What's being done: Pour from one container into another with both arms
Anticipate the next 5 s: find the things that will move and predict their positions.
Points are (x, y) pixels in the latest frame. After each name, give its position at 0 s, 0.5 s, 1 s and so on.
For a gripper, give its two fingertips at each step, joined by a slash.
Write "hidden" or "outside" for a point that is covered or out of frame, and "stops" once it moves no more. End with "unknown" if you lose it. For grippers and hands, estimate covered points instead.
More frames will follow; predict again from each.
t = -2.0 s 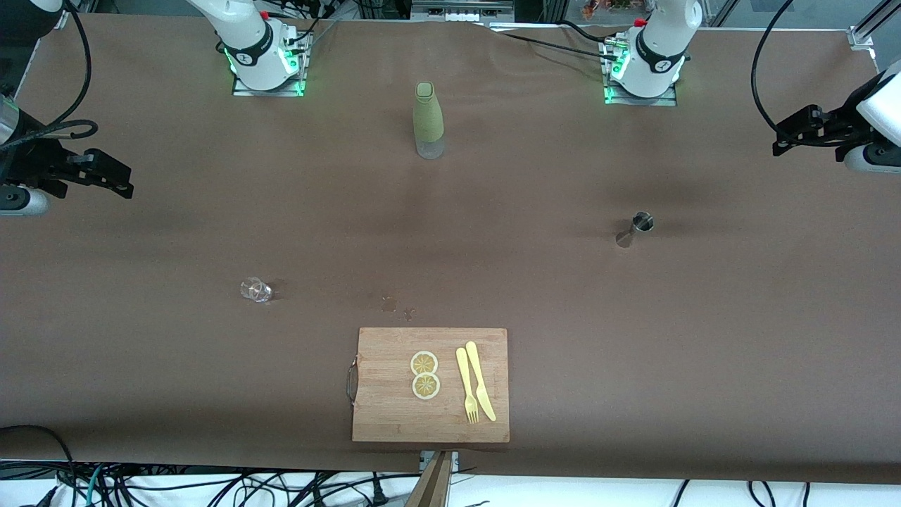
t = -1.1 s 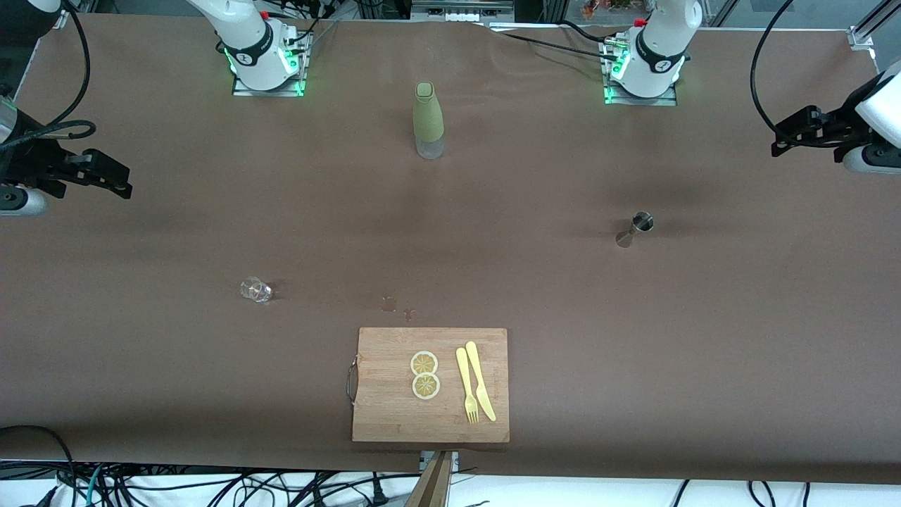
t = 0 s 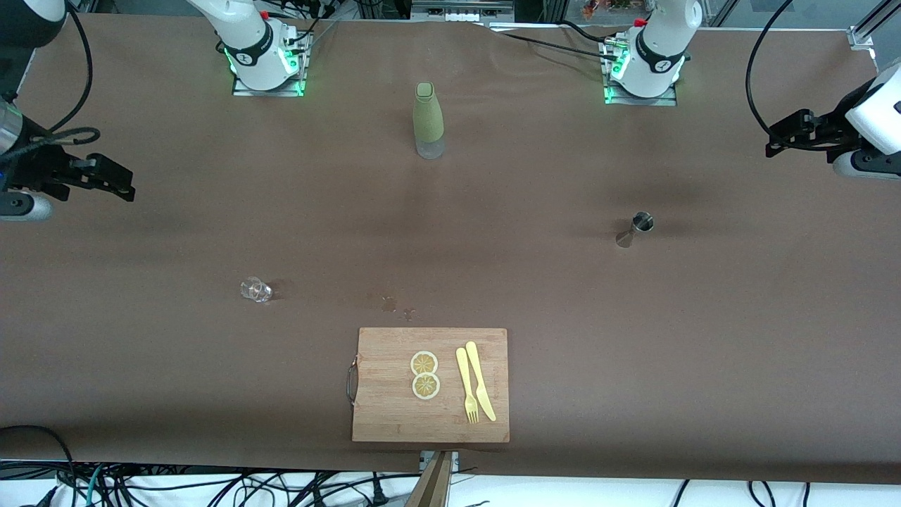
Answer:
robot's left gripper: (769, 151)/(825, 156) (760, 161)/(814, 165) (753, 181)/(804, 185) (758, 192)/(800, 207) (751, 208)/(776, 236) (722, 222)/(730, 258) (680, 228)/(680, 265) (638, 222)/(633, 256) (633, 222)/(627, 255) (632, 226)/(627, 250) (630, 226)/(626, 247)
robot's right gripper: (69, 196)/(129, 197) (113, 235)/(166, 235) (112, 246)/(163, 239) (125, 289)/(163, 265) (176, 314)/(193, 277) (208, 309)/(214, 270) (238, 312)/(242, 275) (248, 309)/(251, 271) (258, 302)/(259, 265) (264, 304)/(266, 268) (270, 304)/(272, 268)

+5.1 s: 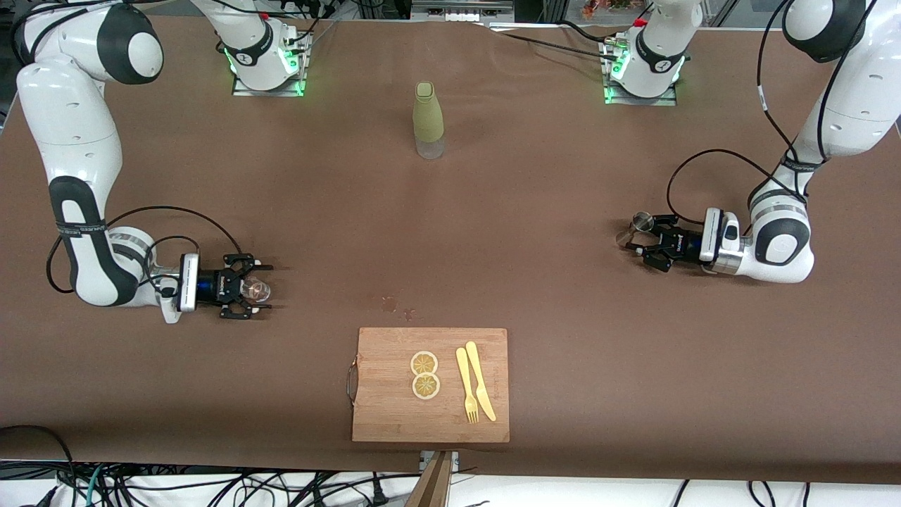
small clear glass: (256, 290) (259, 289) (272, 288) (286, 288) (320, 294) (357, 300) (379, 296) (388, 284) (392, 279) (394, 276) (393, 266)
metal jigger: (635, 230) (634, 231) (632, 236) (631, 242) (591, 251) (521, 264) (473, 272) (452, 278) (435, 282) (421, 283) (420, 286)
robot's left gripper: (630, 226)/(626, 246) (627, 231)/(626, 239) (628, 231)/(626, 238) (632, 238)/(630, 245) (594, 248)/(592, 256) (517, 264)/(515, 273) (465, 271)/(464, 280) (452, 278)/(452, 287) (439, 279)/(439, 288) (424, 279)/(425, 288) (424, 282)/(425, 291)
robot's right gripper: (271, 304)/(273, 268) (277, 299)/(278, 271) (281, 294)/(281, 275) (302, 294)/(301, 275) (341, 301)/(341, 283) (383, 308)/(384, 291) (407, 299)/(408, 282) (417, 278)/(416, 263) (414, 277)/(413, 262) (415, 273)/(414, 258) (412, 261)/(411, 247)

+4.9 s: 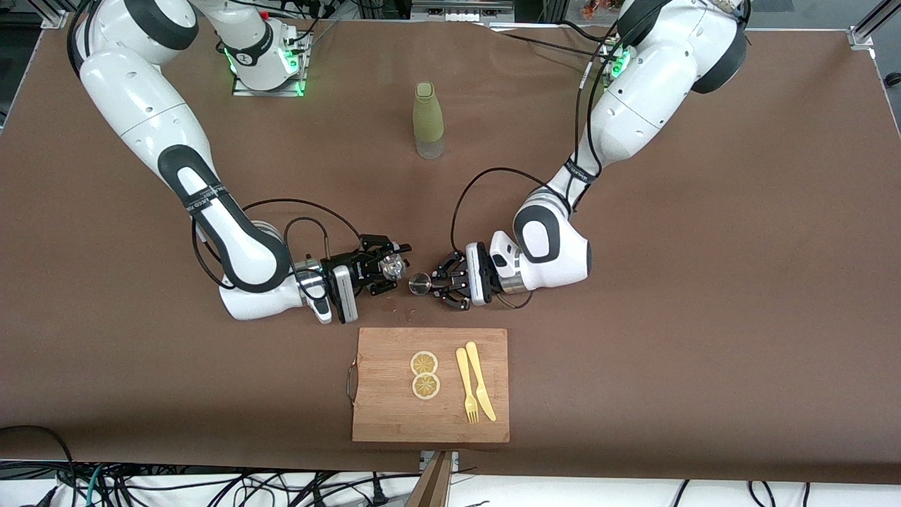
small clear glass: (393, 266) (396, 268) (402, 271) (402, 271) (403, 271) (390, 274) (346, 281) (302, 288) (272, 287) (261, 276) (249, 266)
metal jigger: (420, 286) (417, 287) (414, 287) (414, 287) (414, 287) (426, 285) (462, 279) (498, 273) (544, 263) (601, 248) (658, 234)
robot's left gripper: (424, 282)/(425, 290) (424, 284)/(425, 293) (419, 283)/(421, 292) (419, 284)/(420, 292) (419, 284)/(421, 292) (419, 284)/(421, 293) (423, 287)/(425, 296) (468, 279)/(467, 288) (577, 257)/(574, 264) (647, 233)/(644, 240) (658, 230)/(654, 236)
robot's right gripper: (413, 261)/(411, 247) (414, 263)/(414, 249) (420, 265)/(421, 252) (422, 266)/(423, 253) (424, 265)/(425, 252) (422, 268)/(422, 253) (394, 278)/(393, 263) (325, 296)/(323, 279) (294, 289)/(293, 273) (276, 277)/(274, 261) (271, 272)/(268, 255)

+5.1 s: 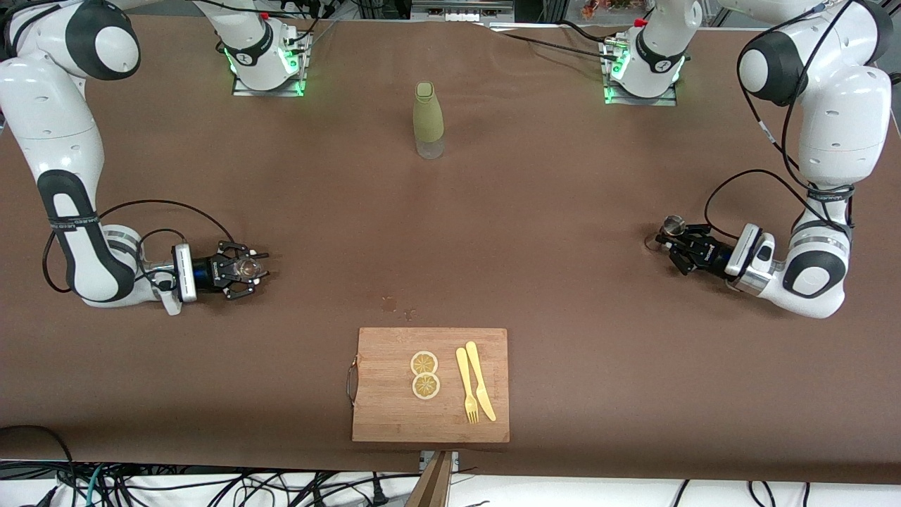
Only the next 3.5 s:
robot's left gripper: (659, 230)/(656, 237) (666, 227)/(658, 242) (700, 233)/(688, 263) (775, 259)/(769, 295) (832, 242)/(825, 288) (854, 188)/(882, 241) (806, 165)/(858, 198) (776, 171)/(832, 184)
robot's right gripper: (271, 272)/(268, 255) (264, 280)/(258, 244) (226, 278)/(219, 242) (188, 291)/(184, 252) (171, 301)/(171, 262) (168, 282)/(189, 257) (148, 232)/(191, 226) (84, 196)/(140, 195)

